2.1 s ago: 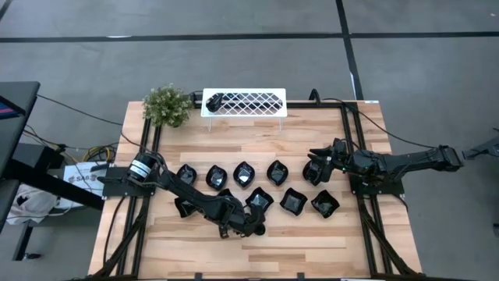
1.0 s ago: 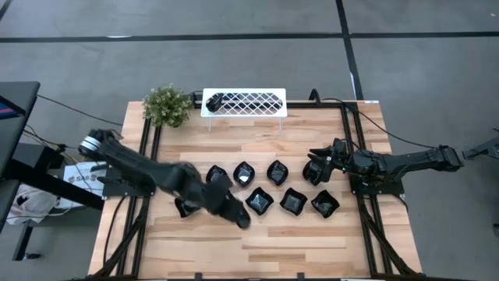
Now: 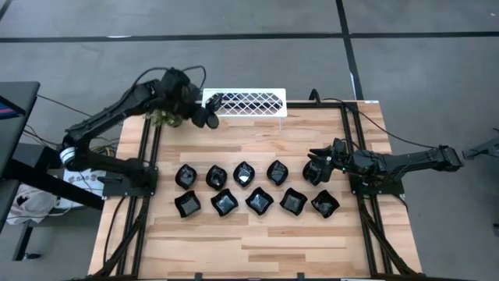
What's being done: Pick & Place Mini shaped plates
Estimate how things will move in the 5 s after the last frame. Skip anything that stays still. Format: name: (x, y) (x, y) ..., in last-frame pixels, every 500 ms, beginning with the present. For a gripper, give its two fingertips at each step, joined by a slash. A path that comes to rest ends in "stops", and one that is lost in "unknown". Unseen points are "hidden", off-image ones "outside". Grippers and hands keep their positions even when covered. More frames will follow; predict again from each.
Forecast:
black teardrop mini plate: (211, 119) (211, 89) (210, 91) (211, 96) (212, 101) stops
left gripper: (208, 119)/(211, 116) (208, 91)/(211, 88) (207, 93)/(210, 91) (208, 98)/(211, 95) (209, 101)/(212, 99) stops

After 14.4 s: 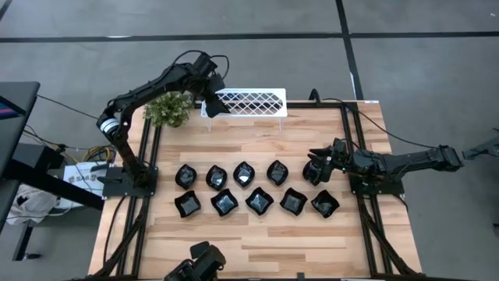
left gripper: (214, 107)/(221, 101) (211, 105)/(218, 100) (207, 104)/(214, 98) (191, 153)/(194, 147) (186, 173)/(189, 165) (185, 175)/(187, 166) (184, 174)/(186, 165) (185, 173)/(187, 166) (186, 171)/(187, 167) (187, 170)/(188, 167) (189, 168)/(189, 164)

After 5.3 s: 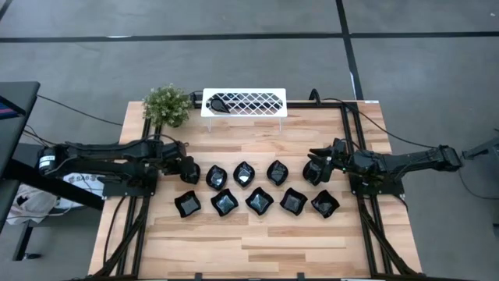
black square mini plate: (190, 173) (197, 166) (215, 144) (237, 131) (250, 116) (248, 99) (246, 86) (246, 84) stops
left gripper: (189, 169)/(189, 166) (191, 165)/(191, 162) (211, 148)/(210, 145) (230, 132)/(230, 130) (242, 117)/(241, 114) (240, 100)/(239, 98) (238, 86)/(237, 84) (237, 85)/(236, 83) (237, 84)/(236, 82) stops
right gripper: (310, 150)/(307, 155) (311, 145)/(310, 148) (313, 140)/(313, 143) (307, 133)/(306, 138) (298, 120)/(295, 127) (287, 98)/(282, 107) (275, 81)/(267, 90) (258, 81)/(250, 90) (254, 79)/(248, 88) stops

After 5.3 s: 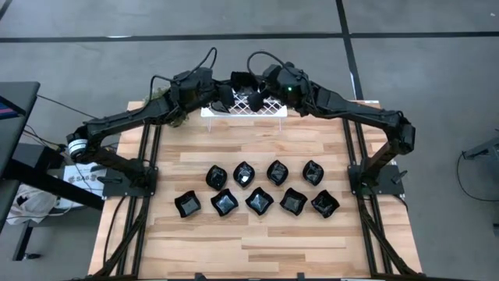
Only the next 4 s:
black square mini plate: (244, 83) (249, 84) (248, 86) (245, 91) (242, 93) (244, 98) (246, 101) stops
left gripper: (235, 87)/(233, 79) (229, 83)/(230, 74) (217, 80)/(219, 72) (206, 91)/(208, 84) stops
right gripper: (252, 82)/(250, 85) (256, 83)/(254, 86) (251, 81)/(250, 85) (249, 86)/(249, 90) (245, 87)/(246, 91) (247, 92)/(248, 96) (248, 94)/(250, 98) stops

